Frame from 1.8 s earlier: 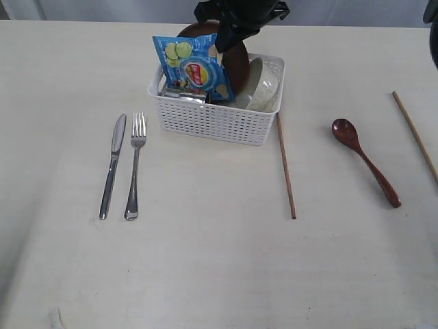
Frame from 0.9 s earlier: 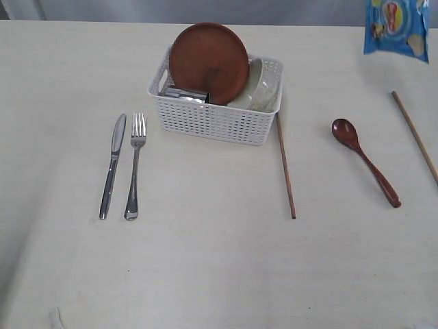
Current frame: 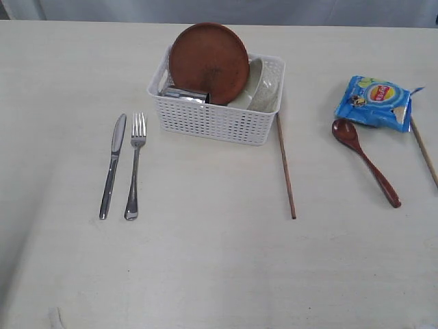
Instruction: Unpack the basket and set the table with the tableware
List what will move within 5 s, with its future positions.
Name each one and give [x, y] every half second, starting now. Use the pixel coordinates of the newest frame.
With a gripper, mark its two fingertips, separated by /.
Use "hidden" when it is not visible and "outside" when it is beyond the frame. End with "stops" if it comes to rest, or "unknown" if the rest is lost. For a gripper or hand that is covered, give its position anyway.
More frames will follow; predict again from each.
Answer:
brown round plate: [209, 64] [209, 64] [209, 63] [214, 38] hidden [326, 40] [335, 47] [342, 57] stops
white plastic basket: [217, 97] [217, 97] [217, 97] [211, 93] [206, 89] stops
pale ceramic bowl: [252, 89] [252, 89] [252, 89] [241, 92] [230, 95] stops
steel cup: [185, 101] [185, 101] [185, 101] [183, 92] [188, 77] [194, 73] stops
robot's right gripper: [434, 22]/outside outside [203, 20]/[232, 17] [225, 22]/[231, 20] outside outside [367, 45]/[372, 48] [363, 54]/[385, 66] outside/[400, 9] outside [231, 38]/[260, 35]

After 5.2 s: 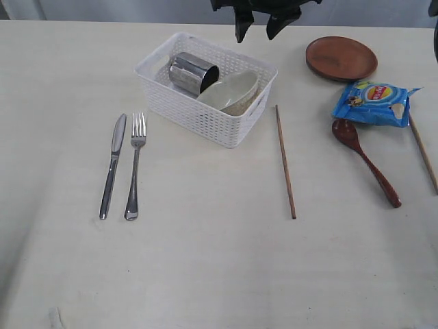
white plastic basket: [206, 89] [206, 89] [206, 89] [206, 89] [218, 85] [237, 78] [245, 75] stops
pale ceramic bowl: [230, 95] [230, 95] [230, 95] [230, 95] [242, 84] [261, 65] [255, 23] [221, 86] [206, 156] [209, 174] [215, 179]
steel cup: [194, 73] [194, 73] [194, 73] [194, 73] [201, 71] [213, 67] [222, 67] stops
robot's right gripper: [238, 38]/[268, 35] [231, 58]/[253, 60] [248, 64]/[273, 65] [243, 83]/[266, 84] [252, 86]/[259, 86] [298, 45]/[301, 45] outside [247, 46]/[250, 46] [224, 167]/[226, 166] [229, 159]/[231, 158] [242, 156]/[246, 154]

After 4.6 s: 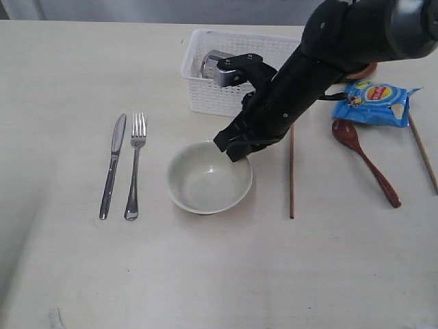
pale ceramic bowl: [210, 178] [217, 179] [223, 181] stops
steel cup: [225, 68] [225, 68] [225, 68] [225, 68] [225, 68] [232, 46] [195, 17] [136, 39] [131, 65] [139, 72] [142, 75]
robot's right gripper: [233, 156]/[235, 155] [240, 160]/[251, 153] [227, 44]/[255, 35] [232, 51]/[256, 65] [229, 49]/[250, 65] [229, 50]/[231, 52] outside [107, 31]/[108, 31] [122, 70]/[123, 69] [122, 63]/[124, 62] [125, 69]/[126, 68]

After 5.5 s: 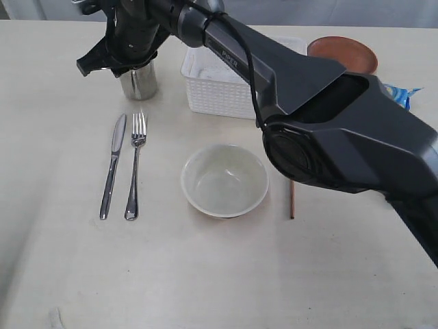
robot's right gripper: [113, 71]/[132, 62] outside outside outside [10, 40]/[10, 40] outside outside [100, 59]/[100, 59] [308, 64]/[308, 64] [381, 62]/[381, 62] [380, 108]/[380, 108]

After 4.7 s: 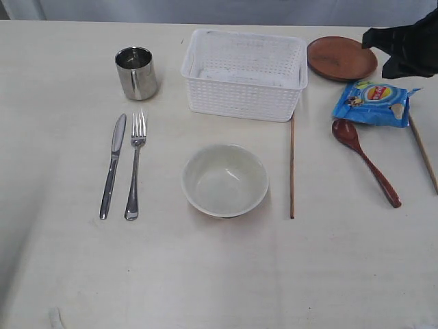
dark red wooden spoon: [366, 160] [366, 160] [366, 160] [366, 160] [335, 139] [266, 167] [250, 175] [250, 188] stops
robot's right gripper: [385, 72]/[385, 72] [377, 124]/[377, 124] [358, 149]/[384, 146] [358, 167]/[373, 166] [335, 147]/[340, 145] [254, 176]/[258, 171] [251, 183]/[256, 178] [238, 186]/[256, 170] [292, 121]/[312, 105] [295, 130]/[318, 125] [288, 157]/[310, 156]

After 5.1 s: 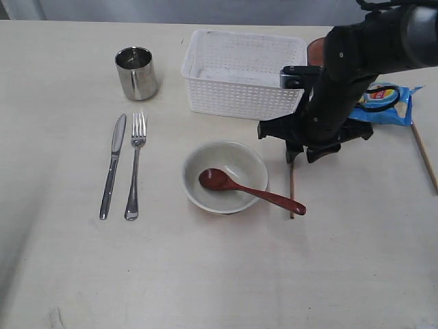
wooden chopstick: [292, 162] [307, 144] [321, 127] [335, 109] [234, 169] [225, 175] [230, 180] [233, 180] stops
robot's right gripper: [287, 157]/[309, 157] [287, 155]/[301, 156] [297, 157]/[300, 157] [329, 102]/[333, 101] [227, 167]/[231, 166] [214, 166]/[218, 166] [225, 167]/[229, 166] [227, 170]/[231, 169] [218, 162]/[245, 155] [345, 78]/[379, 66] outside

